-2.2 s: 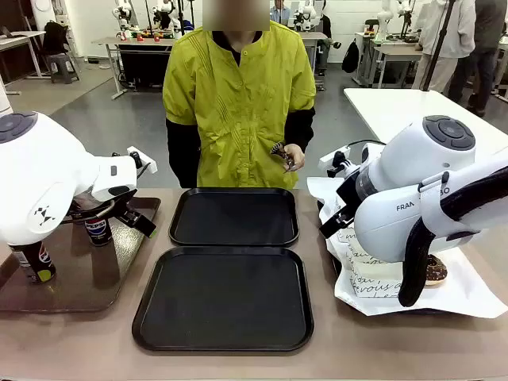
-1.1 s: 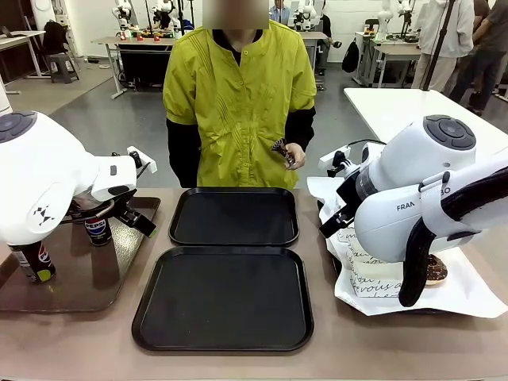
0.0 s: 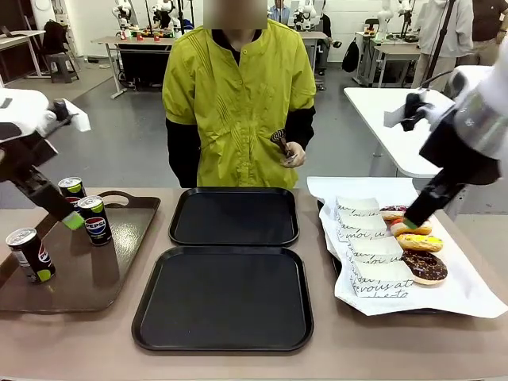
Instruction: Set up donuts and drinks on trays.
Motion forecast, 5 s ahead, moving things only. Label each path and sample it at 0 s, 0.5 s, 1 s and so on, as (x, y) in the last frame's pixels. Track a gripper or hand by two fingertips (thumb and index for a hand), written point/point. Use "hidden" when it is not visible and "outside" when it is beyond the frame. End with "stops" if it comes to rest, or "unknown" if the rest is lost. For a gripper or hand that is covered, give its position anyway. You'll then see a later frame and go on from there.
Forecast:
dark-iced sprinkled donut: (398, 214) (398, 214) (398, 214) (398, 214) (398, 214) (398, 214) (398, 214) (397, 214) (400, 204) (402, 168) (394, 134)
printed paper box: (358, 211) (358, 211) (358, 211) (358, 211) (358, 211) (358, 211) (358, 211) (357, 211) (356, 211) (356, 211) (353, 201)
metal tongs: (283, 145) (282, 148) (282, 150) (283, 151) (284, 151) (316, 155) (390, 166) (419, 178) (420, 179) (406, 157) (385, 138)
hand on the left: outside outside outside outside outside outside outside outside outside (252, 183)/(251, 187) (321, 179)/(330, 184)
hand on the right: (287, 148)/(283, 162) (287, 149)/(282, 164) (287, 150)/(282, 165) (288, 150)/(285, 165) (290, 151)/(287, 165) (321, 150)/(324, 164) (393, 154)/(406, 163) (420, 164)/(437, 171) (419, 167)/(435, 172) (402, 153)/(412, 160) (379, 138)/(384, 151)
robot's left gripper: (79, 227)/(56, 204) (81, 231)/(57, 208) (64, 199)/(56, 208) outside outside outside outside outside outside outside outside
robot's right gripper: (442, 195)/(409, 225) (442, 197)/(409, 227) (434, 207)/(411, 205) (506, 209)/outside outside outside stops

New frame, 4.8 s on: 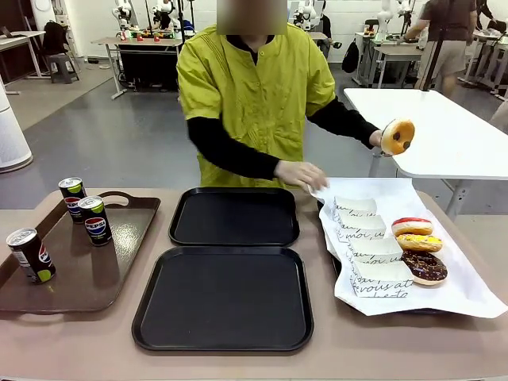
dark-iced sprinkled donut: (398, 137) (387, 130) (336, 125) (264, 136) (231, 156) (239, 177) (272, 214) (268, 218) stops
printed paper box: (356, 211) (348, 187) (281, 175) (233, 172) (230, 173) (239, 187) (271, 224) stops
metal tongs: (387, 140) (382, 135) (345, 135) (293, 141) (271, 146) (290, 133) (336, 122) (327, 128) (310, 130) (302, 132) (312, 139)
hand on the left: (319, 182)/(329, 185) (325, 175)/(333, 183) (262, 165)/(268, 176) (215, 158)/(218, 171) (214, 158)/(216, 170) (223, 174)/(223, 185) (251, 200)/(251, 211) (231, 160)/(226, 167) outside outside outside
hand on the right: (382, 139)/(386, 152) (374, 137)/(381, 150) (343, 137)/(350, 151) (304, 140)/(305, 152) (286, 140)/(284, 151) (294, 133)/(296, 147) (320, 128)/(329, 133) (311, 132)/(321, 138) (295, 135)/(303, 141) (288, 134)/(296, 141) (298, 141)/(306, 148)
robot's left gripper: outside (5, 151)/outside (73, 157)/(32, 170) (100, 185)/(59, 191) (99, 185)/(59, 191) (93, 185)/(54, 185) (104, 198)/(67, 197) (110, 211)/(73, 210) (109, 214)/(81, 213) stops

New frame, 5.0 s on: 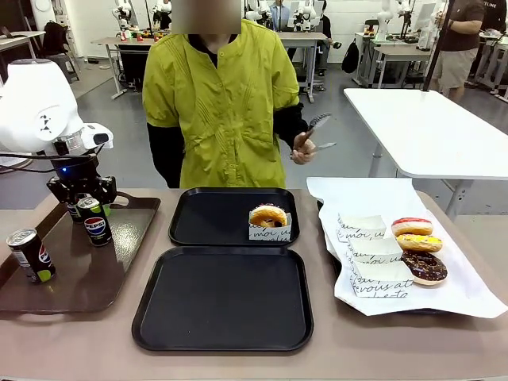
Pepsi can: (95, 221) (95, 221) (89, 202) (90, 199) (92, 195) (78, 190) (53, 183) (28, 182) (28, 183) (47, 184) (96, 185)
red-iced donut: (412, 228) (412, 228) (412, 228) (412, 218) (412, 208) (406, 178) (395, 134) (380, 106) (300, 120) (235, 145) (239, 179)
printed paper box: (362, 229) (362, 229) (362, 229) (362, 229) (362, 229) (362, 229) (362, 229) (355, 197) (284, 157) (236, 163) (241, 191)
metal tongs: (312, 139) (365, 157) (430, 182) (429, 181) (427, 180) (415, 163) (397, 135) (380, 118) (326, 125) (276, 137) (289, 129)
hand on the left: outside outside outside outside (210, 168)/(208, 176) (248, 182)/(247, 191) (310, 205)/(313, 215) (340, 188)/(346, 197) (270, 150)/(273, 160) (218, 153)/(221, 162) (220, 178)/(223, 192)
hand on the right: (298, 141)/(306, 148) (359, 153)/(373, 163) (429, 168)/(450, 175) (427, 170)/(446, 175) (426, 172)/(442, 175) (413, 158)/(426, 163) (391, 134)/(402, 142) (372, 121)/(383, 131) (335, 125)/(336, 137) (295, 131)/(291, 143) (299, 128)/(300, 138)
robot's left gripper: (106, 215)/(85, 215) (106, 215)/(85, 214) (102, 197)/(78, 194) (79, 184)/(51, 180) (83, 189)/(57, 185) (152, 179)/(130, 174) (149, 177)/(128, 171) (36, 176)/(9, 170) (45, 177)/(18, 170) (46, 178)/(19, 171) (118, 176)/(94, 171)

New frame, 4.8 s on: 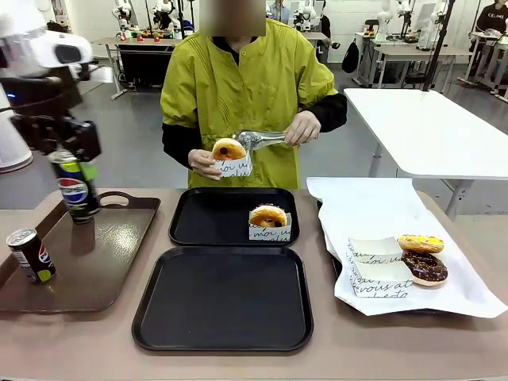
Pepsi can: (75, 184) (128, 186) (65, 180) (27, 172) (114, 192) (141, 195) (169, 199) (193, 208) (200, 210) stops
red-iced donut: (229, 154) (253, 216) (264, 272) (269, 306) stops
yellow-iced donut: (420, 244) (420, 244) (420, 244) (420, 244) (420, 244) (420, 244) (420, 244) (420, 244) (420, 244) (415, 235) (392, 184)
printed paper box: (232, 164) (254, 231) (266, 283) (272, 313) stops
metal tongs: (270, 138) (318, 115) (331, 110) (329, 115) (308, 121) (352, 144) (395, 167) (438, 196) (451, 207) (443, 202) (402, 167)
hand on the left: (213, 155)/(215, 163) (231, 213)/(236, 235) (240, 248)/(233, 277) (217, 180)/(211, 194) outside outside outside outside outside outside (221, 165)/(215, 173)
hand on the right: (289, 131)/(286, 142) (313, 122)/(320, 132) (321, 122)/(330, 129) (318, 125)/(327, 133) (299, 130)/(309, 137) (345, 145)/(359, 152) (391, 159)/(409, 166) (438, 175)/(458, 185) (451, 187)/(469, 203) (444, 180)/(459, 193) (397, 158)/(415, 164)
robot's left gripper: (84, 179)/(59, 173) (150, 179)/(129, 175) (27, 160)/outside (44, 167)/(16, 159) (125, 186)/(103, 178) (190, 190)/(171, 185) (191, 193)/(171, 187) (206, 210)/(188, 204) (212, 205)/(190, 199) (210, 186)/(181, 176) (191, 189)/(158, 177)

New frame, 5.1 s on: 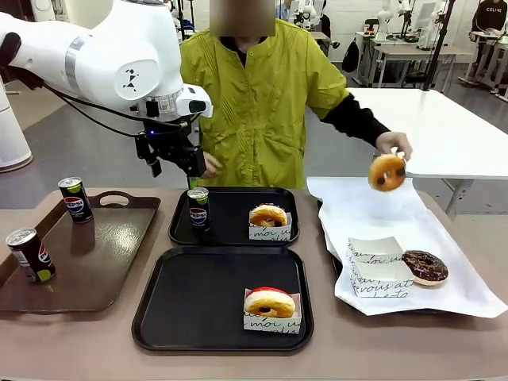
yellow-iced donut: (387, 172) (375, 139) (376, 126) (330, 128) (283, 130) (251, 136) (242, 146) (239, 166) (262, 227) (275, 264) (275, 264)
printed paper box: (375, 253) (375, 253) (375, 253) (326, 218) (277, 182) (246, 162) (241, 165) (241, 178) (263, 236) (276, 271) (276, 271)
metal tongs: (393, 159) (367, 141) (368, 135) (337, 134) (307, 134) (292, 129) (300, 117) (311, 108) (327, 108) (334, 111) (323, 121)
hand on the left: (221, 165)/(215, 173) (294, 175)/(301, 181) (356, 237)/(365, 248) (307, 201)/(315, 213) (259, 166)/(265, 177) (227, 146)/(232, 158) (221, 147)/(225, 160) (220, 160)/(224, 175) (243, 219)/(248, 237) (249, 246)/(253, 265) (209, 205)/(207, 214)
hand on the right: (386, 153)/(405, 157) (360, 138)/(367, 148) (361, 133)/(367, 144) (338, 132)/(342, 144) (314, 131)/(317, 143) (301, 129)/(303, 140) (303, 126)/(305, 136) (307, 124)/(310, 132) (317, 122)/(325, 129) (320, 124)/(330, 130) (309, 130)/(319, 136)
robot's left gripper: (192, 188)/(160, 176) (192, 185)/(160, 174) (103, 150)/(61, 149) (84, 166)/(46, 169) (84, 166)/(47, 170) (81, 171)/(44, 172) (83, 173)/(47, 174) (85, 185)/(51, 185) (89, 194)/(56, 194) (87, 194)/(63, 194) (85, 195)/(65, 195)

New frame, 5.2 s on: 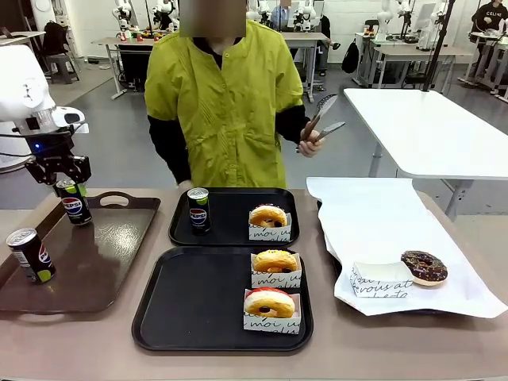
Pepsi can: (74, 202) (58, 172) (58, 179) (87, 190) (116, 201) (128, 210) (74, 214) (20, 217) (12, 220) (29, 220) (101, 222)
chocolate sprinkled donut: (424, 268) (424, 268) (424, 268) (423, 266) (422, 265) (418, 257) (407, 218) (396, 180) (348, 139) (244, 112) (226, 121)
printed paper box: (382, 279) (382, 279) (382, 279) (382, 279) (382, 279) (382, 279) (384, 280) (386, 280) (317, 179) (235, 143) (227, 135)
metal tongs: (318, 125) (315, 138) (341, 161) (368, 185) (395, 209) (415, 222) (404, 191) (393, 160) (355, 134) (283, 109) (265, 110)
hand on the left: (193, 188)/(188, 194) outside outside outside outside (247, 163)/(255, 167) (304, 210)/(313, 220) (361, 258)/(370, 272) (299, 161)/(305, 172) (215, 132)/(220, 142) (208, 127)/(213, 133)
hand on the right: (305, 133)/(315, 139) (299, 141)/(311, 148) (325, 155)/(341, 162) (351, 176)/(367, 180) (377, 198)/(393, 198) (396, 210)/(412, 207) (386, 182)/(403, 181) (377, 154)/(394, 155) (350, 133)/(365, 134) (296, 111)/(293, 120) (280, 106)/(275, 118)
robot's left gripper: (83, 195)/(63, 195) (70, 165)/(44, 166) (69, 169)/(43, 169) (71, 169)/(46, 169) (110, 184)/(87, 181) (162, 214)/(141, 206) (120, 220)/(101, 211) (29, 210)/(6, 202) (18, 210)/outside (23, 210)/outside (127, 223)/(105, 211)

